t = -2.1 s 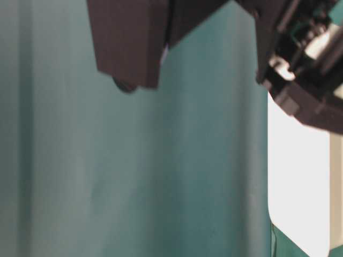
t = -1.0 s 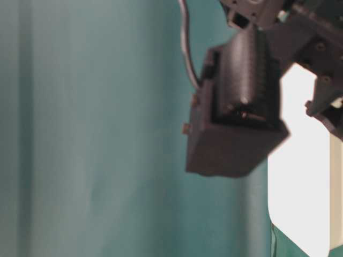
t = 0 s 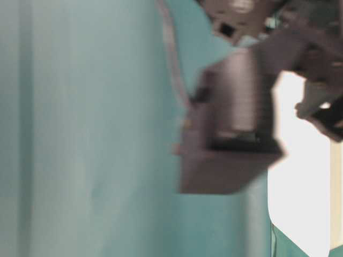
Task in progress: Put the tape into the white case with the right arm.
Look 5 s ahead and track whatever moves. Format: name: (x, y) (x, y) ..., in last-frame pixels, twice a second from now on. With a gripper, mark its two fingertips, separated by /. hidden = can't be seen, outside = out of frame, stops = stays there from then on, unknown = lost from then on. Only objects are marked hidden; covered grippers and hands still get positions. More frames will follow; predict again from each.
green tape roll: hidden hidden hidden hidden (273, 134) (278, 128) (286, 127) (295, 127) (301, 127) stops
robot's right gripper: outside outside (307, 168)/(303, 167) (273, 138)/(271, 135) (263, 131)/(261, 129) (265, 124)/(264, 121) (278, 118)/(269, 103) (262, 67)/(254, 56) (265, 13)/(257, 9) outside outside

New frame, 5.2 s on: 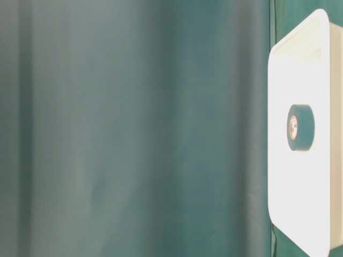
robot's right gripper: outside outside (331, 32)/(307, 49) (338, 144)/(313, 143) outside/(323, 212) outside outside outside outside outside outside

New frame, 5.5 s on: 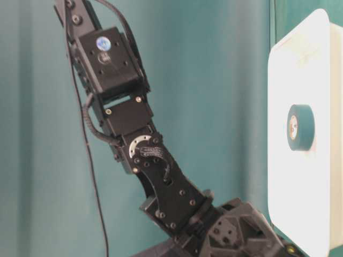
red tape roll: hidden (279, 256) (280, 219) (296, 191) (311, 191) (320, 192) stops
robot's right gripper: outside outside (258, 206)/(256, 202) (275, 185)/(272, 182) (278, 190)/(270, 179) (286, 165)/(272, 150) (278, 65)/(265, 62) outside outside outside outside

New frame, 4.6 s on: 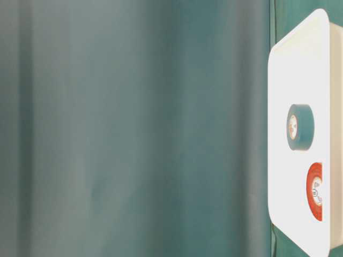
black tape roll: hidden hidden hidden hidden hidden hidden hidden hidden (329, 38) (298, 57) (284, 66)
robot's right gripper: outside outside outside outside/(338, 33) outside outside outside outside (321, 44)/(317, 45) (292, 60)/(290, 60) (273, 65)/(272, 64)

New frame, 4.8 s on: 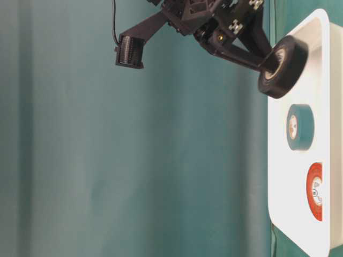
black tape roll: (283, 67) (285, 64) (319, 71) stops
robot's right gripper: (272, 70)/(270, 69) (274, 66)/(272, 65) (278, 67)/(269, 62) (298, 44)/(280, 39) outside outside outside outside outside outside outside

